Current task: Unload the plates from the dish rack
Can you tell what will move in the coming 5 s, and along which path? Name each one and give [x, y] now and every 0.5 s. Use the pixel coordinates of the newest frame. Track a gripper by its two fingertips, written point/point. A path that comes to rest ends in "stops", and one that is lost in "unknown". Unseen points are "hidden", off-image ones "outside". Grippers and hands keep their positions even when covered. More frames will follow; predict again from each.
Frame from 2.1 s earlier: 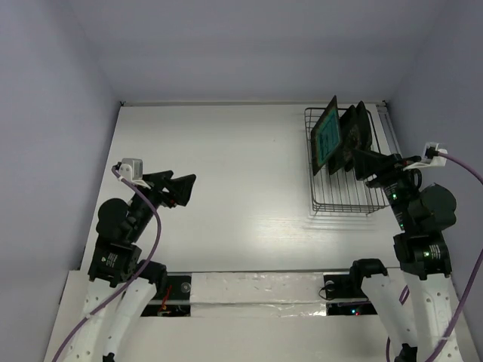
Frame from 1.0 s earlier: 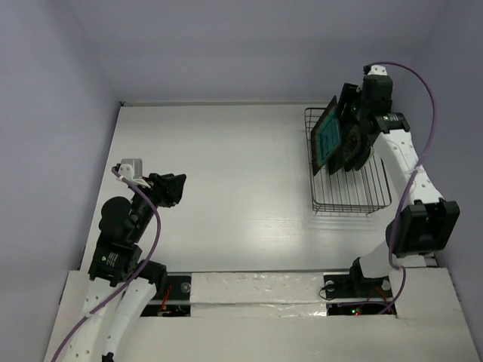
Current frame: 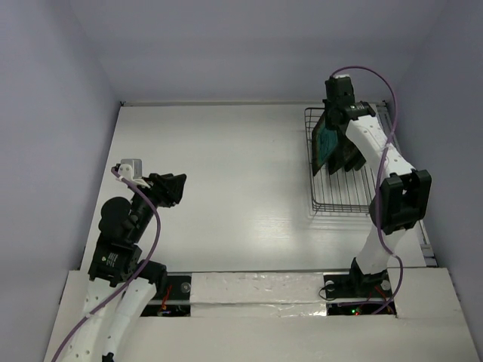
teal square plate with brown rim: [326, 137] [332, 130] [279, 106] [205, 159] [190, 164] [189, 168] stops
black floral square plate: [343, 140] [343, 140] [343, 140] [343, 140] [343, 140] [343, 140] [343, 140] [343, 140] [343, 140] [343, 139] [338, 120]
left gripper: [186, 176]/[173, 174] [188, 175]/[169, 174] [190, 175]/[165, 174] [189, 174]/[163, 174] [189, 175]/[163, 174] [189, 175]/[165, 174] [182, 176]/[176, 175] [189, 176]/[183, 176] stops
right gripper: [327, 109]/[334, 112] [331, 106]/[337, 109] [297, 101]/[302, 107] [220, 152]/[226, 155] [199, 155]/[213, 162] [213, 155]/[230, 161] [294, 127]/[304, 131] [348, 114]/[360, 119] [349, 119]/[360, 121] [348, 118]/[353, 120] [350, 110]/[356, 114]

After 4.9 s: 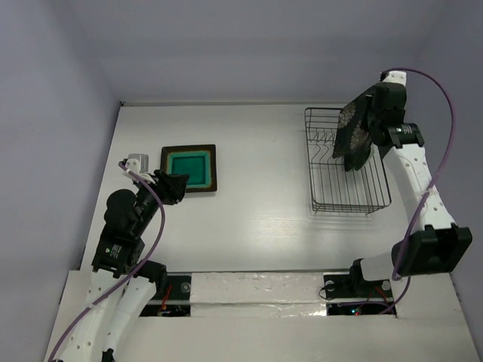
black floral square plate: [356, 121] [272, 120] [216, 149] [191, 164] [190, 166] stops
pale green divided plate: [363, 143] hidden [363, 143] [363, 143] [363, 143] [363, 143] [363, 143] [363, 143] [363, 143] [358, 141] [343, 137]
black wire dish rack: [346, 159] [346, 159] [346, 159] [346, 159] [346, 159] [346, 159] [346, 159] [346, 159] [346, 159] [340, 157] [325, 152]
right gripper: [366, 109]/[371, 112] [290, 119]/[296, 125] [234, 148]/[240, 153] [208, 161]/[214, 165] [202, 156]/[214, 168] [211, 155]/[218, 170] [251, 127]/[255, 143] [352, 127]/[365, 130] [356, 122]/[366, 124] [362, 118]/[367, 120] [372, 115]/[376, 118]

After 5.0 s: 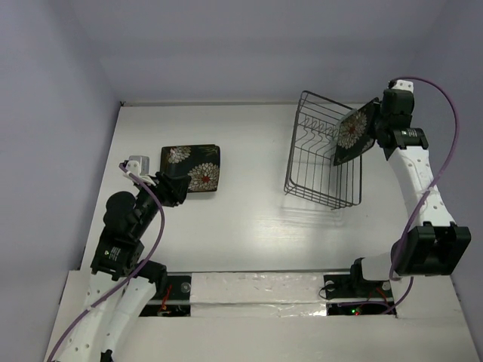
black floral square plate: [356, 131] [324, 123] [238, 119] [190, 165] stops
pale green divided plate: [343, 137] [336, 137] [333, 137] [333, 137] [333, 137] [333, 137] [333, 137] [335, 136] [343, 131] stops
black wire dish rack: [325, 152] [315, 152] [311, 152] [311, 152] [311, 152] [311, 152] [311, 152] [314, 152] [327, 152] stops
left gripper: [191, 177]/[185, 176] [191, 177]/[185, 176] [186, 178]/[180, 176] [182, 176]/[176, 176] [182, 177]/[176, 176] [182, 177]/[176, 176] [182, 177]/[176, 176] [182, 177]/[176, 176] [182, 177]/[176, 176] [183, 177]/[177, 176] [187, 182]/[171, 179]
right gripper: [372, 115]/[377, 118] [345, 115]/[349, 120] [266, 117]/[272, 124] [214, 161]/[219, 164] [209, 170]/[214, 174] [212, 163]/[222, 171] [253, 152]/[264, 156] [269, 170]/[280, 170] [284, 169]/[296, 170] [331, 130]/[343, 136] [337, 122]/[350, 127]

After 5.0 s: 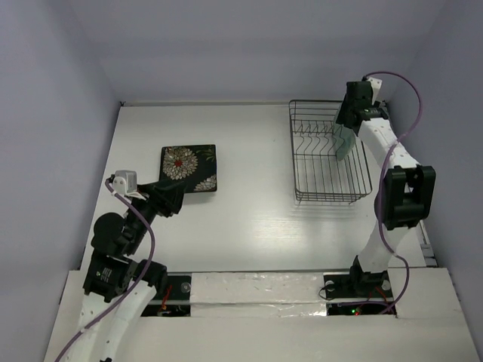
pale green divided plate: [343, 130] [345, 132] [346, 134] [340, 118] [302, 119] [241, 161] [249, 174] [260, 174] [246, 188] stops
right gripper: [337, 122]/[350, 127] [340, 124]/[347, 127] [337, 126]/[342, 127] [333, 115]/[338, 117] [312, 121]/[317, 125] [257, 160]/[262, 166] [263, 179]/[267, 184] [273, 184]/[277, 189] [258, 195]/[264, 201] [251, 201]/[264, 207] [283, 166]/[294, 188]

